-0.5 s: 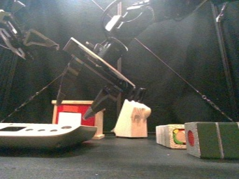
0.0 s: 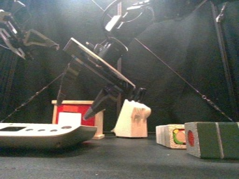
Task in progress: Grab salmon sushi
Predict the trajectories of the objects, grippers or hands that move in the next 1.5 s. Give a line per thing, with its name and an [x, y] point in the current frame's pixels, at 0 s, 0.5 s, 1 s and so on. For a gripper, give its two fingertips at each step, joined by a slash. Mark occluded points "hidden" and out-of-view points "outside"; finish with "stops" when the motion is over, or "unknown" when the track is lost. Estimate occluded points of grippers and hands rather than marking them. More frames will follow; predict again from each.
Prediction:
right gripper: [58, 105]/[84, 118] [52, 113]/[82, 124] [56, 116]/[84, 124] [59, 118]/[86, 124]

